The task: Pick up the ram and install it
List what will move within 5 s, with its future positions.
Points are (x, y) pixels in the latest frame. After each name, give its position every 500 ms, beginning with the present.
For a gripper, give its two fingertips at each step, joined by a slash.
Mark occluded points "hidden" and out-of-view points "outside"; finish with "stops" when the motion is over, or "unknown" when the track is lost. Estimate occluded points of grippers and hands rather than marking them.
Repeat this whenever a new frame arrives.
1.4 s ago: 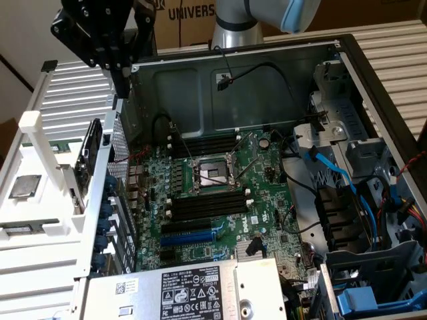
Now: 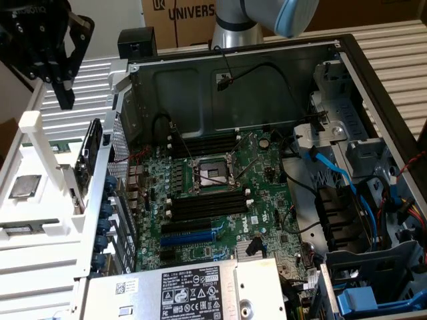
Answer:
black robot gripper: (66, 108)/(69, 105) (55, 110)/(59, 106) (42, 112)/(45, 109) (26, 115)/(30, 111) (8, 117)/(12, 114) outside outside outside outside outside outside

